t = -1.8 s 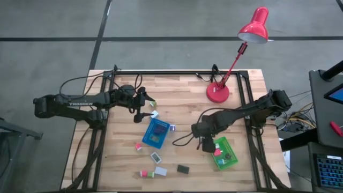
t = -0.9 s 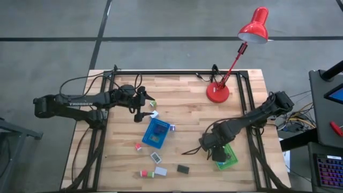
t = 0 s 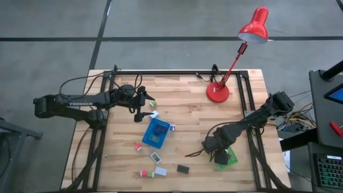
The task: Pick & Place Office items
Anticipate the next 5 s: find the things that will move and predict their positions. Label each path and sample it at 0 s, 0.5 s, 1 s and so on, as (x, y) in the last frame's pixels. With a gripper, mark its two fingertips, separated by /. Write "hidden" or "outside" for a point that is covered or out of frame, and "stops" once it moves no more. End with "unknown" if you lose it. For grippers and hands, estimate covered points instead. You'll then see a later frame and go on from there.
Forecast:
robot's left gripper: (155, 100)/(154, 114) (155, 100)/(154, 114) (155, 100)/(154, 114) (155, 100)/(154, 114) (155, 100)/(154, 114) (155, 100)/(154, 113) (151, 98)/(152, 111) (150, 99)/(150, 112) (147, 96)/(148, 109) stops
robot's right gripper: (220, 154)/(220, 148) (220, 155)/(220, 149) (219, 156)/(219, 149) (218, 156)/(220, 149) (211, 153)/(212, 146) (198, 160)/(198, 153) (192, 165)/(191, 157) (188, 175)/(186, 163) (188, 180)/(186, 166) (185, 175)/(186, 162) (185, 178)/(186, 165)

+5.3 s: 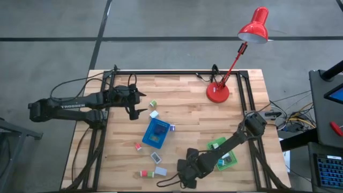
black ink pad: (183, 169) (183, 169) (183, 168) (174, 164) (165, 159) (152, 149) (152, 136) (156, 126) (158, 119) (159, 114) (159, 114)
robot's left gripper: (146, 96)/(147, 109) (146, 96)/(147, 109) (146, 96)/(147, 109) (146, 96)/(148, 109) (147, 96)/(148, 109) (148, 96)/(148, 110) (146, 100)/(145, 114) (143, 101)/(142, 116) (145, 101)/(144, 115) (147, 101)/(146, 116) (155, 105)/(152, 120)
robot's right gripper: (185, 175)/(187, 162) (185, 172)/(186, 165) (185, 172)/(186, 167) (180, 167)/(181, 162) (167, 161)/(168, 156) (152, 154)/(152, 148) (154, 137)/(155, 132) (156, 125)/(157, 120) (159, 118)/(159, 113) stops

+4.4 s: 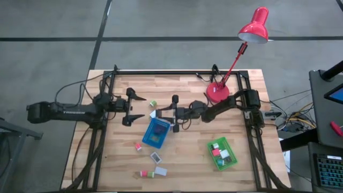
robot's left gripper: (147, 100)/(145, 116) (154, 104)/(151, 119) (160, 108)/(157, 124) (163, 108)/(160, 123) (163, 111)/(162, 117) (163, 112)/(162, 118) (163, 114)/(161, 120) (164, 114)/(162, 120) (163, 115)/(161, 121) (162, 115)/(161, 121) (160, 117)/(158, 123)
robot's right gripper: (159, 116)/(159, 111) (159, 116)/(159, 111) (159, 116)/(159, 111) (159, 116)/(159, 111) (159, 116)/(159, 111) (159, 116)/(159, 111) (159, 119)/(159, 109) (160, 124)/(159, 112) (166, 123)/(166, 112) (178, 126)/(178, 116) (186, 130)/(186, 119)

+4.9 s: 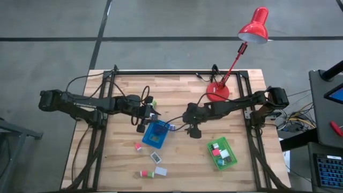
black ink pad: (155, 118) (155, 122) (156, 127) (156, 131) stops
robot's left gripper: (161, 116)/(159, 122) (159, 124)/(158, 129) (159, 129)/(157, 134) (158, 132)/(156, 137) (158, 133)/(156, 138) (158, 135)/(155, 141) (159, 133)/(156, 139) (160, 130)/(156, 140) (161, 127)/(157, 138) (160, 118)/(157, 130) (153, 110)/(152, 122)

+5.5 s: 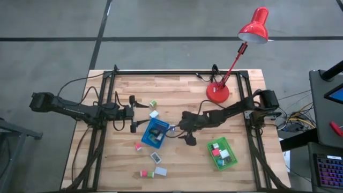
purple stamp: (173, 128) (173, 128) (173, 128) (172, 129) (172, 130) (172, 131) (171, 131) (172, 133) (173, 133) (176, 132) (181, 132)
robot's right gripper: (178, 137)/(177, 127) (176, 136)/(175, 125) (175, 135)/(175, 124) (173, 135)/(173, 124) (172, 134)/(172, 124) (172, 135)/(172, 126) (172, 133)/(172, 129) (172, 134)/(172, 130) (173, 135)/(173, 131) (177, 134)/(177, 130) (182, 135)/(183, 130)

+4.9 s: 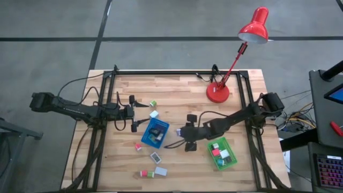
purple stamp: (179, 132) (190, 132) hidden hidden hidden hidden hidden hidden hidden hidden hidden
robot's right gripper: (180, 134)/(181, 130) (191, 135)/(192, 130) (202, 139)/(202, 134) (211, 144)/(212, 139) (218, 149)/(219, 145) (221, 152)/(222, 148) (222, 155)/(223, 151) (221, 155)/(222, 150) (220, 156)/(222, 148) (209, 152)/(210, 144) (189, 143)/(191, 135)

